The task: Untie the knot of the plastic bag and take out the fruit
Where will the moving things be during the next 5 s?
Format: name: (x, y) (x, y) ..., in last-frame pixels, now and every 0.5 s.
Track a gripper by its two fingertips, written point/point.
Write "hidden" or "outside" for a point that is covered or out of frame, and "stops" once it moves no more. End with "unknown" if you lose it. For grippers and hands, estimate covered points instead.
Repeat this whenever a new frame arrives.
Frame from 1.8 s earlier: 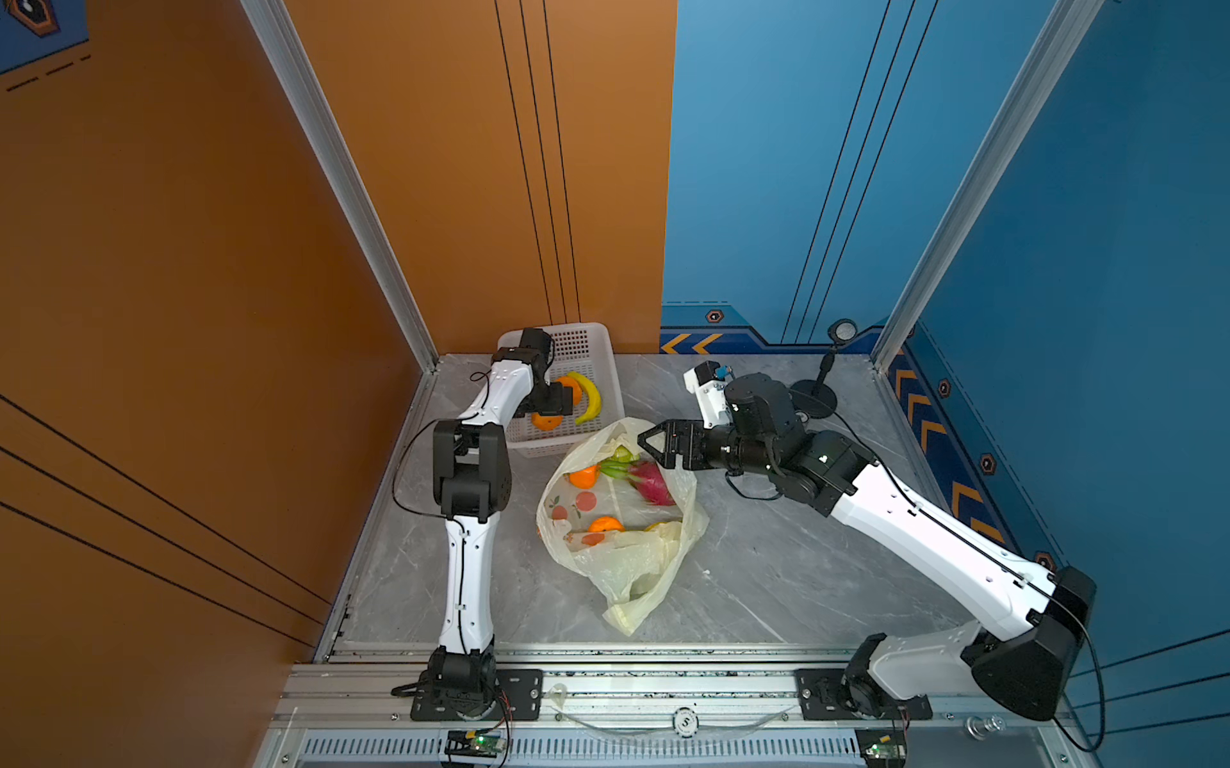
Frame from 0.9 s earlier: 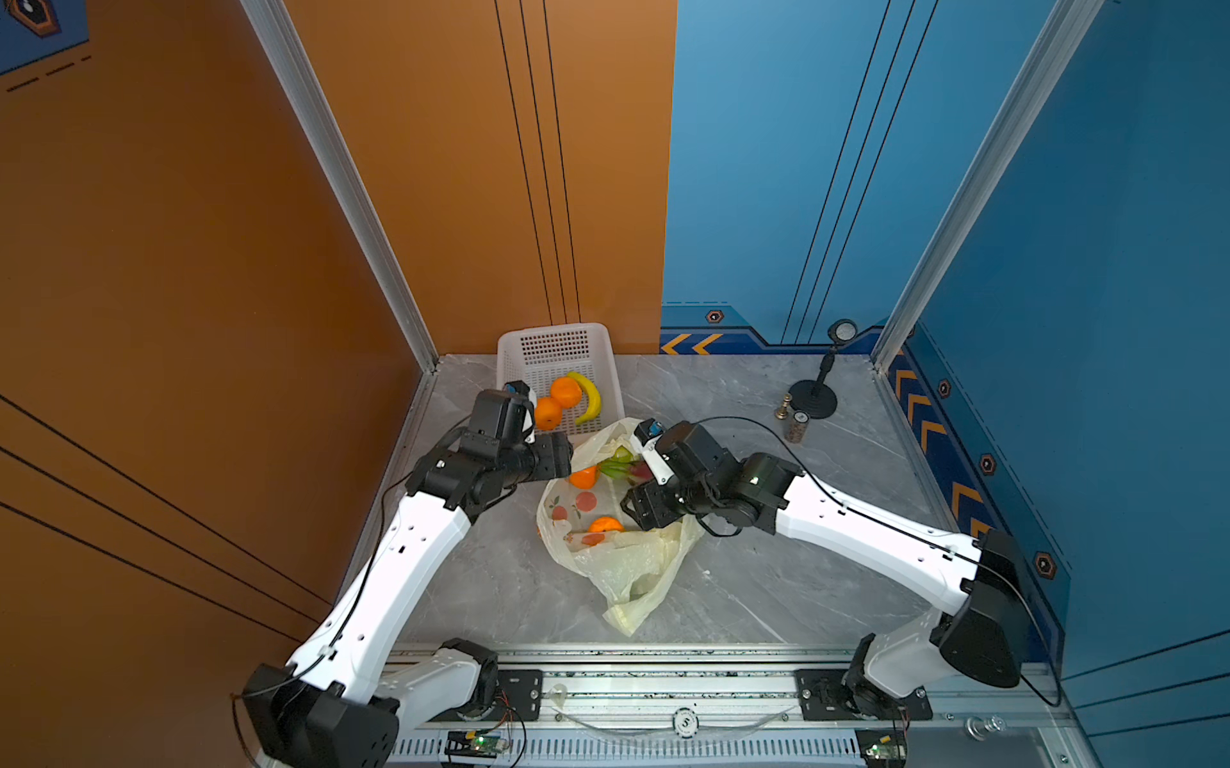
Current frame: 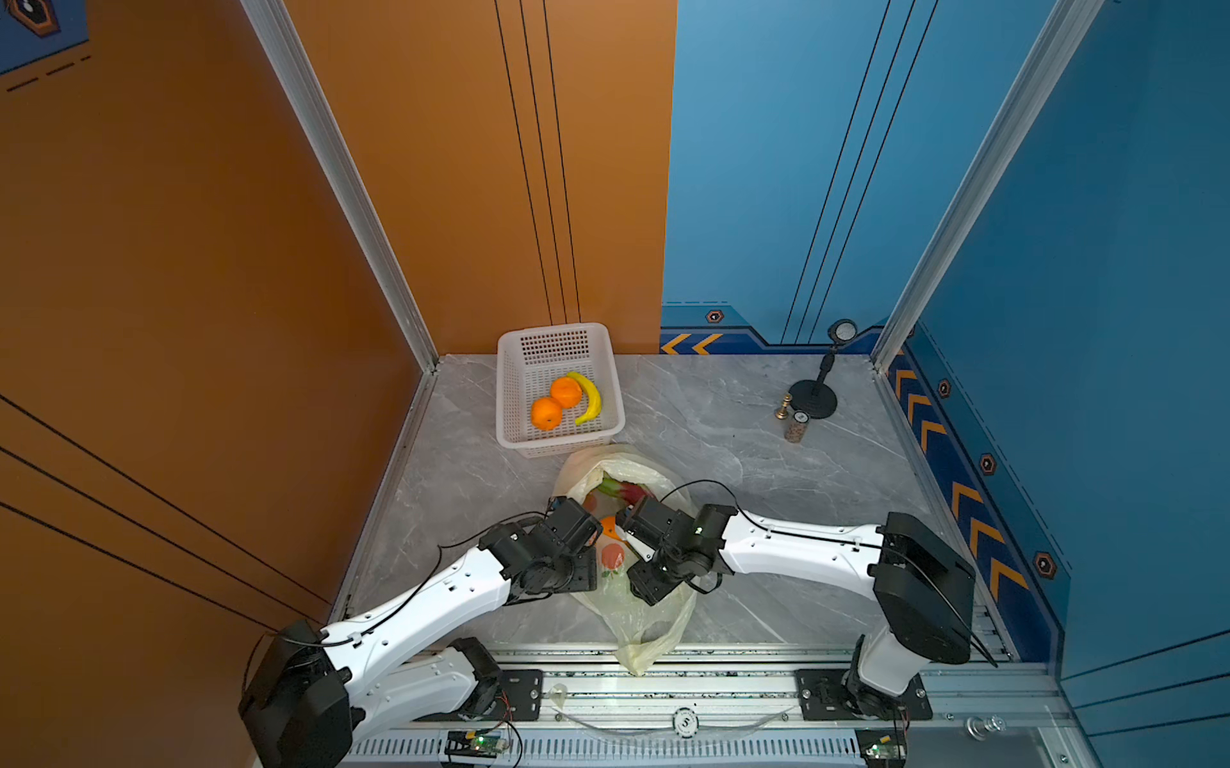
orange: (607, 520) (607, 522) hidden hidden hidden hidden (617, 518) (631, 484) (640, 456) (647, 446) (649, 439)
robot's left gripper: (555, 575)/(592, 573) (558, 580)/(588, 577) (554, 576)/(581, 571) (548, 569)/(584, 563) (564, 563)/(597, 555) (582, 570)/(582, 570) (568, 557)/(590, 552) (575, 513)/(605, 511) (612, 448)/(650, 457) (627, 437)/(653, 445) (635, 443)/(660, 451)
robot's right gripper: (634, 592)/(655, 575) (605, 541)/(632, 529) (597, 525)/(627, 518) (595, 533)/(622, 526) (594, 530)/(619, 527) (610, 516)/(633, 516) (609, 506)/(631, 507) (628, 483)/(649, 486) (638, 443)/(653, 453) (647, 438)/(660, 450) (654, 426)/(665, 440)

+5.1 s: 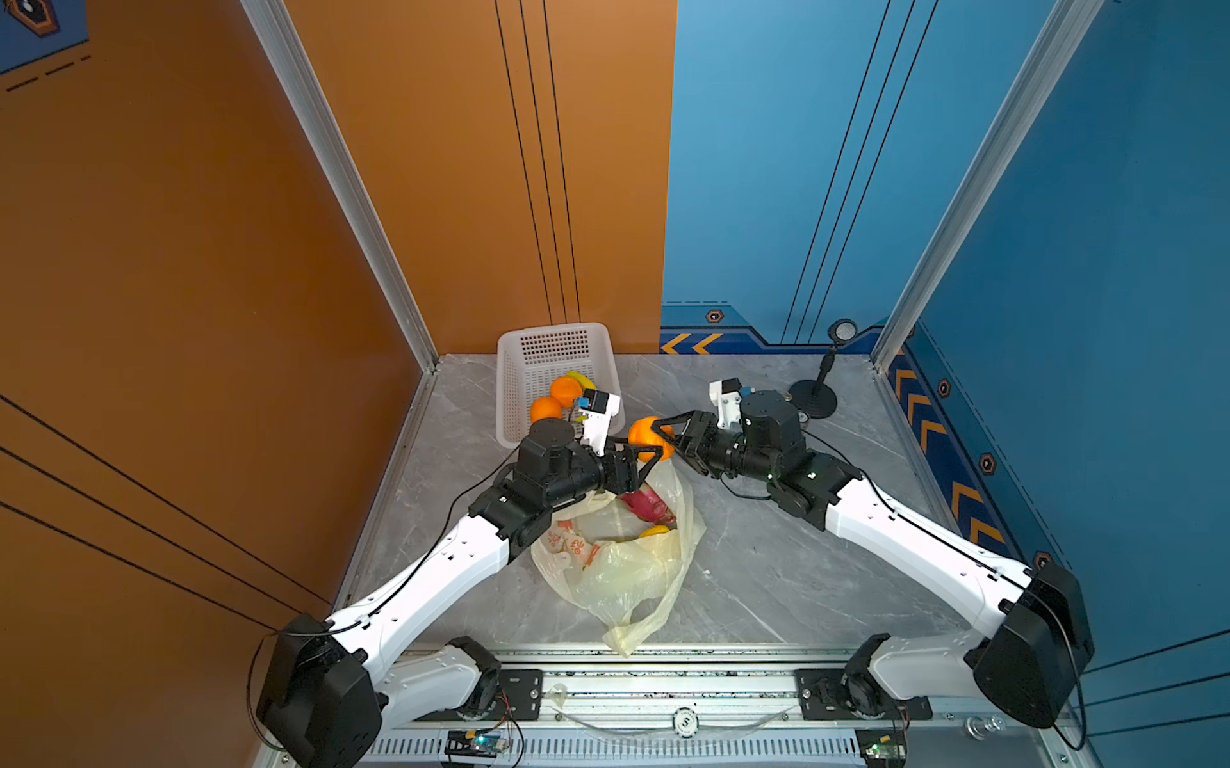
orange: (650, 438) (632, 426) (555, 382) hidden (573, 417) stops
robot's left gripper: (636, 443)/(660, 450) (626, 431)/(642, 432) (551, 389)/(570, 387) (564, 404)/(582, 408) (566, 412)/(582, 418) (559, 409)/(591, 421) (551, 389)/(591, 393) (576, 501)/(611, 503) (606, 558)/(636, 562) (621, 576)/(644, 580) (621, 576)/(644, 581)
robot's right gripper: (654, 428)/(665, 441) (652, 423)/(669, 442) (656, 429)/(680, 447) (655, 442)/(683, 458) (651, 449)/(681, 464) (652, 448)/(683, 462) (640, 476)/(673, 477) (639, 519)/(665, 515) (663, 558)/(686, 552) (658, 551)/(687, 545) (645, 548)/(682, 540)

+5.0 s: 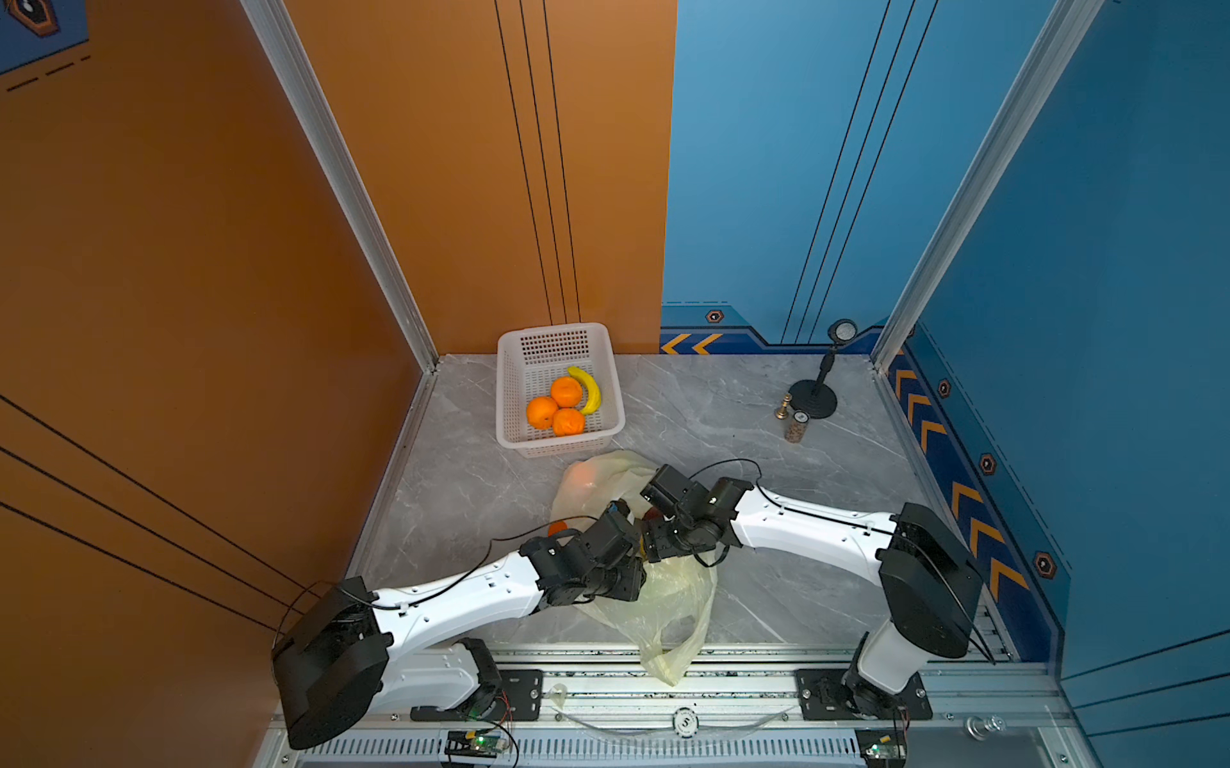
round yellow fruit: (646, 541) (645, 537) (648, 514) (666, 484) (669, 477) (667, 463) (649, 423) (584, 364) (542, 372) (534, 388) (534, 386)
robot's left gripper: (620, 576)/(644, 581) (608, 575)/(640, 582) (604, 546)/(642, 560) (620, 480)/(660, 516) (655, 442)/(686, 494) (673, 441)/(688, 475) (640, 399)/(661, 426) (562, 345)/(590, 356) (523, 351)/(548, 354) (523, 375)/(547, 376) (516, 359)/(554, 359)
robot's right gripper: (646, 549)/(682, 541) (648, 546)/(672, 540) (649, 523)/(673, 521) (666, 481)/(686, 486) (667, 470)/(685, 477) (667, 467)/(685, 476) (682, 439)/(708, 455) (688, 438)/(719, 453) stops

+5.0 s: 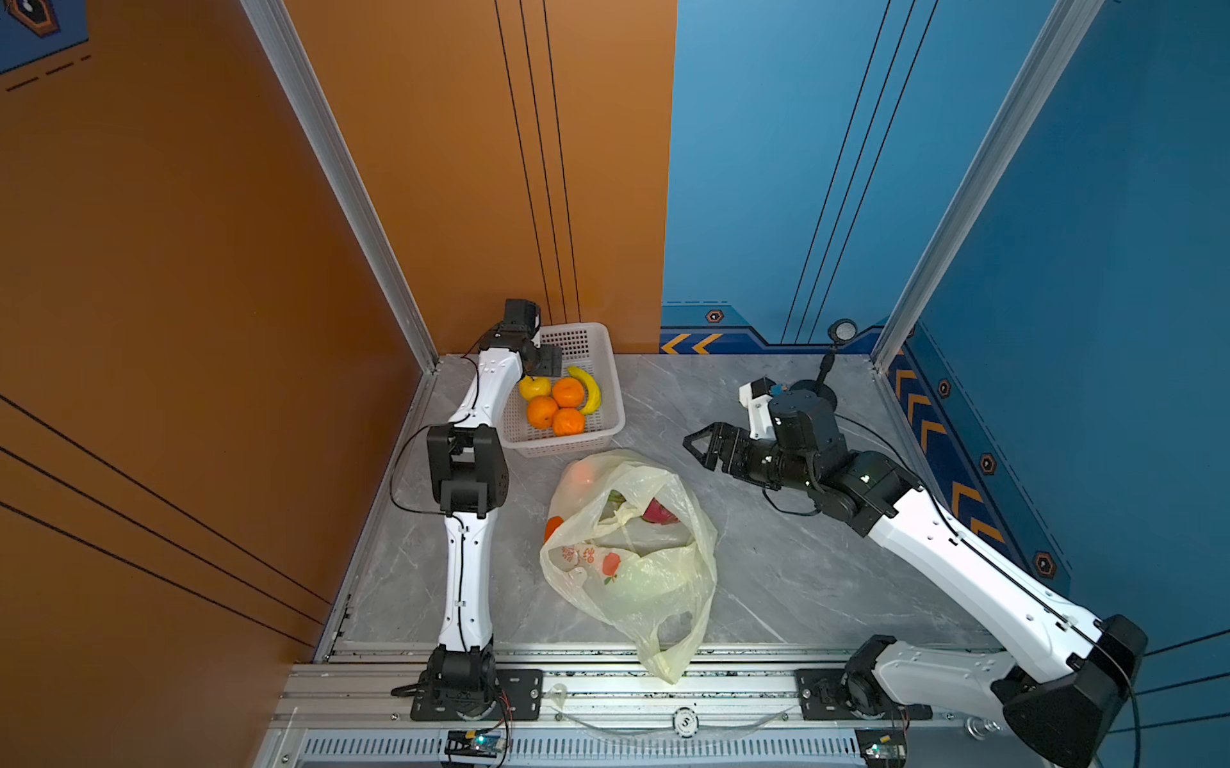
robot's left gripper: (517, 363)/(555, 363) (512, 340)/(556, 338) (549, 431)/(582, 428) (603, 543)/(626, 546) (605, 590)/(623, 591) (606, 597)/(628, 597) (622, 592)/(654, 593) (628, 604)/(633, 605) (630, 590)/(630, 590) stops
robot's right gripper: (686, 442)/(719, 455) (687, 450)/(720, 461) (680, 459)/(710, 468) (663, 489)/(688, 492) (645, 539)/(664, 537) (649, 552)/(664, 550) (662, 579)/(676, 576) (662, 565)/(681, 561) (632, 550)/(660, 548) (619, 553)/(647, 553) (632, 538)/(650, 540)

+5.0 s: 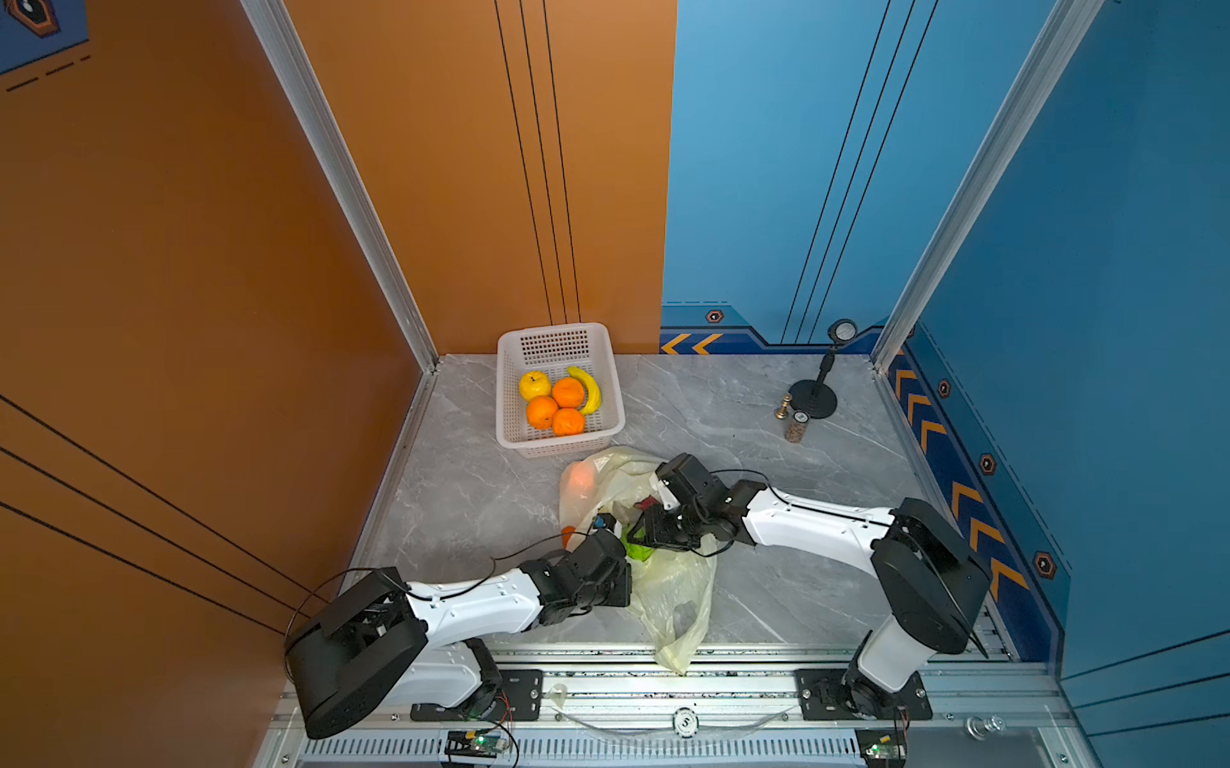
round green fruit: (640, 545) (655, 518) (678, 480) (671, 465) (665, 465) (651, 450) (610, 397) (592, 397) (593, 410) stops
robot's left gripper: (627, 581)/(630, 581) (613, 574)/(640, 576) (585, 532)/(627, 547) (611, 467)/(653, 502) (651, 437)/(688, 478) (656, 438)/(680, 463) (581, 372)/(610, 379) (564, 374)/(590, 372) (585, 403)/(609, 400) (580, 414)/(613, 412) (570, 380)/(612, 379)
robot's right gripper: (632, 538)/(650, 540) (656, 514)/(673, 518) (680, 476)/(695, 482) (672, 461)/(686, 466) (664, 463)/(678, 467) (661, 456)/(680, 463) (671, 425)/(702, 435) (668, 423)/(701, 434) (671, 421)/(704, 432) stops

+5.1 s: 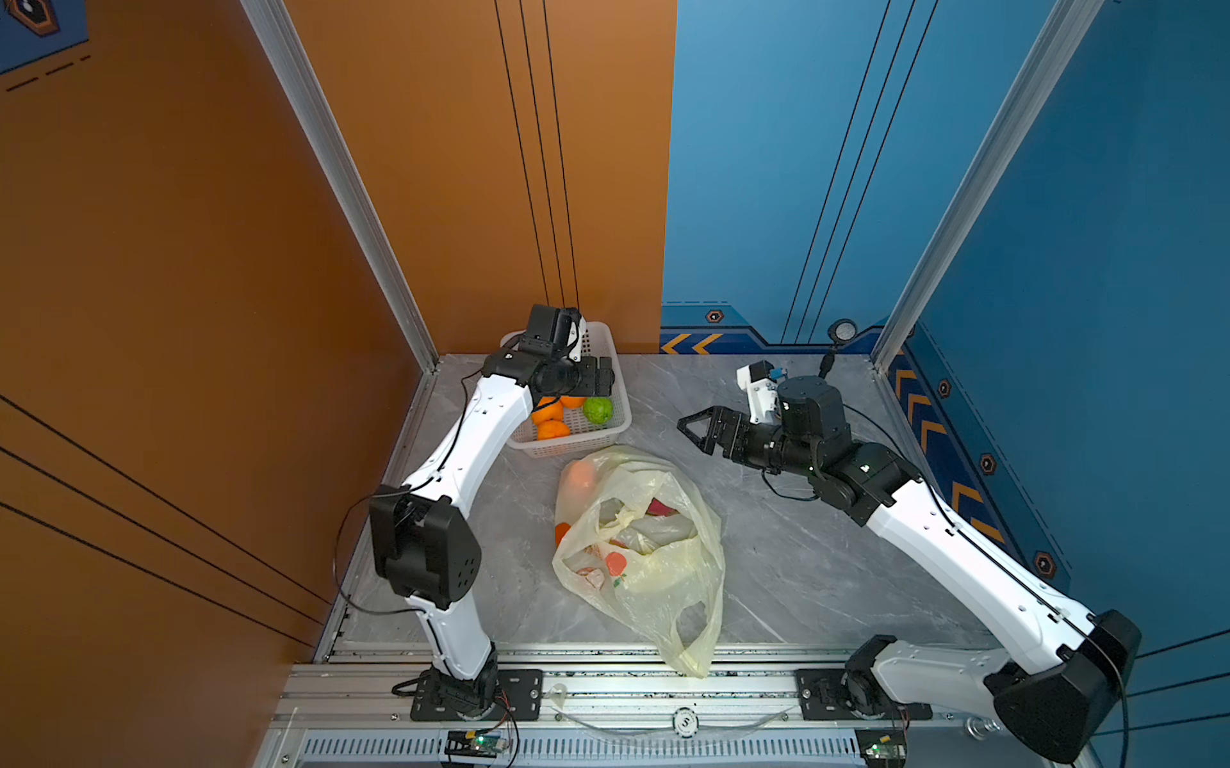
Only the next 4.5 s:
pale yellow plastic bag: (644, 551) (644, 551) (645, 551) (649, 549) (647, 537) (642, 527) (638, 519) (636, 515) (645, 524) (644, 536)
pink dragon fruit with green tips: (650, 511) (650, 511) (650, 508) (652, 497) (650, 486) (643, 486) (637, 488) (634, 495) (640, 499) (638, 470)
robot's left gripper: (571, 379)/(615, 379) (598, 457)/(639, 477) (624, 490)/(640, 499) (641, 450)/(646, 453) (637, 427)/(642, 428) (638, 424)/(643, 425) (634, 427)/(640, 428) (629, 430)/(635, 430) (628, 432)/(634, 432) (627, 441)/(635, 441)
robot's right gripper: (680, 425)/(713, 437) (684, 454)/(719, 463) (679, 481)/(714, 479) (652, 536)/(680, 506) (633, 536)/(654, 496) (634, 510)/(658, 474) (637, 513)/(661, 482) (640, 517)/(663, 490) (641, 521)/(662, 493) (624, 491)/(645, 467)

